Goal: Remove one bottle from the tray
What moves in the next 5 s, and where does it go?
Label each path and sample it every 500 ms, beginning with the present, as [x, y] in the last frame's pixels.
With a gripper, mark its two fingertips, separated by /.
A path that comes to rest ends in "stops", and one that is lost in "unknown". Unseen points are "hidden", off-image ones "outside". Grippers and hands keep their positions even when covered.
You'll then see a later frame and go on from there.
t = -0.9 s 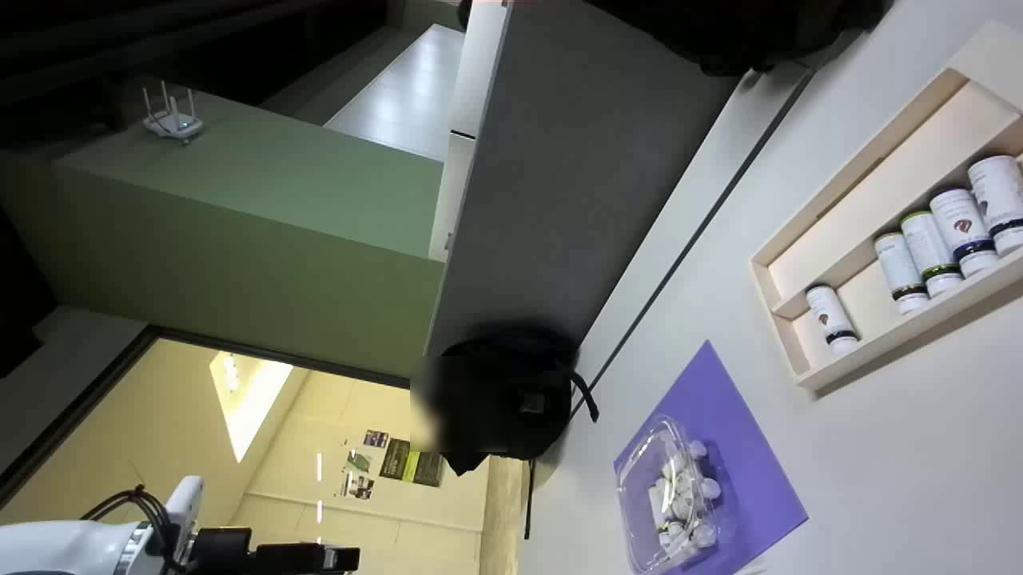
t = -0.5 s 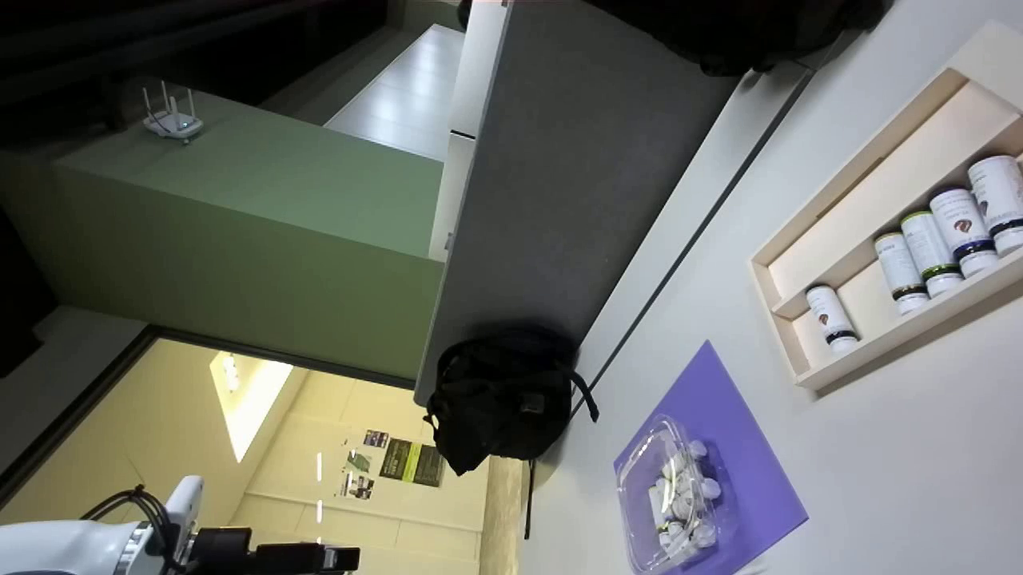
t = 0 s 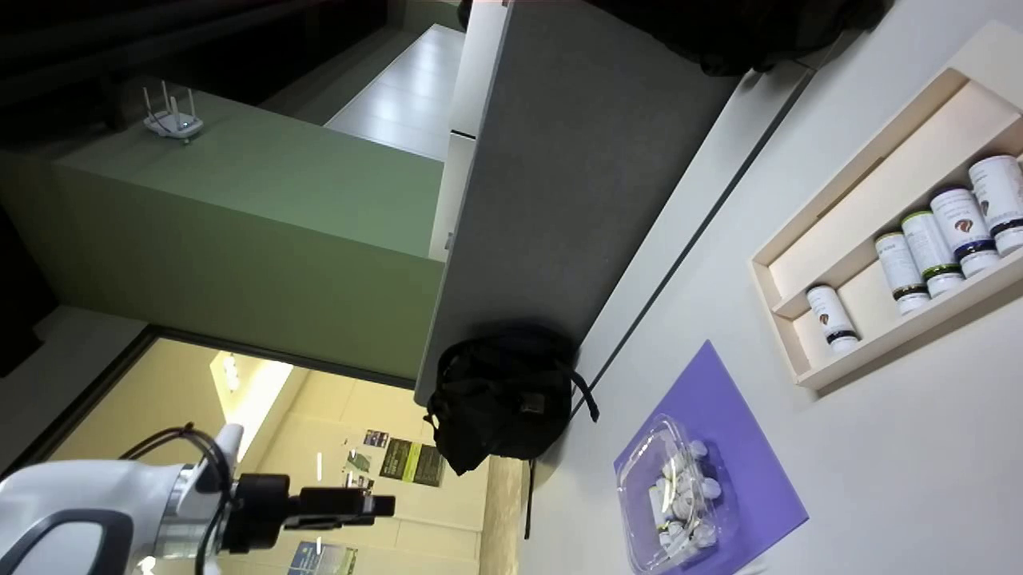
small white bottle with dark band: [831, 318] [831, 318] [831, 318] [831, 318] [831, 318] [831, 318] [831, 318] [831, 318] [822, 316] [805, 314] [775, 310]
white bottle with olive band: [901, 272] [901, 272] [901, 272] [901, 272] [901, 272] [901, 272] [901, 272] [901, 272] [894, 273] [880, 276] [868, 278]
white bottle with green band: [932, 252] [932, 252] [932, 252] [932, 252] [932, 252] [932, 252] [932, 252] [932, 252] [924, 254] [908, 258] [895, 262]
white bottle with blue band: [964, 232] [964, 232] [964, 232] [964, 232] [964, 232] [964, 232] [964, 232] [964, 232] [955, 234] [939, 240] [926, 244]
large white bottle with dark band: [1002, 203] [1002, 203] [1002, 203] [1002, 203] [1002, 203] [1002, 203] [1002, 203] [1002, 203] [994, 207] [978, 214] [964, 220]
gripper: [389, 505]/[371, 516] [489, 374]/[462, 394] [499, 361]/[472, 383] [569, 335]/[533, 357] [670, 340]/[617, 367] [721, 336]/[661, 372] [765, 331]/[698, 367] [842, 297]/[765, 340] [858, 277]/[787, 320] [846, 280]/[809, 303] [790, 279]/[765, 297]

